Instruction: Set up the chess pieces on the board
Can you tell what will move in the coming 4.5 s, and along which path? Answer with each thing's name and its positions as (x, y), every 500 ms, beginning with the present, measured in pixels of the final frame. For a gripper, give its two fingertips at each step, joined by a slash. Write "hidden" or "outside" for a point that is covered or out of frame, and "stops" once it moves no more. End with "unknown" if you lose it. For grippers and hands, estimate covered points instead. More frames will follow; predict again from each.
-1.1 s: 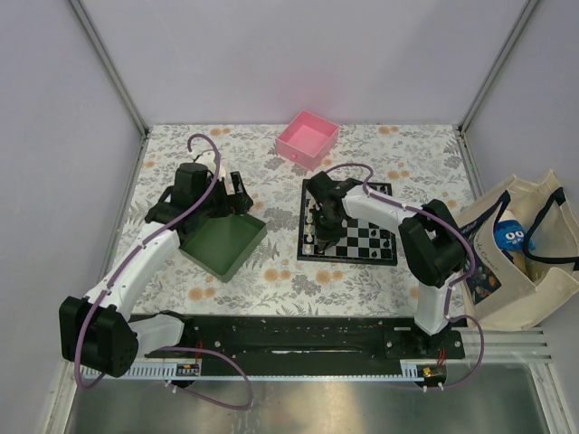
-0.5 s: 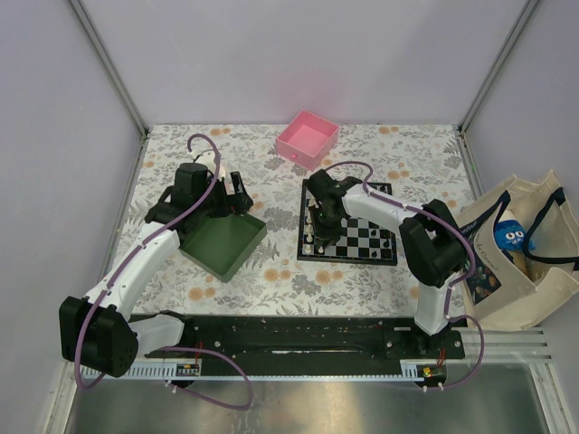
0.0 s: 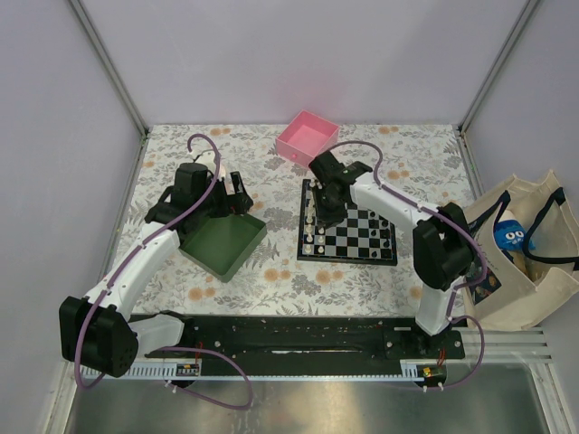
robot's left gripper: (223, 205)/(251, 202) (223, 205)/(251, 202) (223, 205)/(251, 202) (223, 205)/(251, 202) (223, 206)/(251, 202) (223, 206)/(251, 202) (223, 206)/(251, 202) (221, 205)/(250, 202) (220, 204)/(249, 200) (208, 197)/(238, 190)
robot's right gripper: (320, 226)/(326, 226) (317, 214)/(323, 214) (318, 219)/(323, 219) (320, 219)/(321, 219) (323, 218)/(324, 218) (321, 218)/(325, 218) (321, 212)/(328, 212) (361, 195)/(371, 197) (388, 196)/(406, 204) (400, 171)/(426, 179)

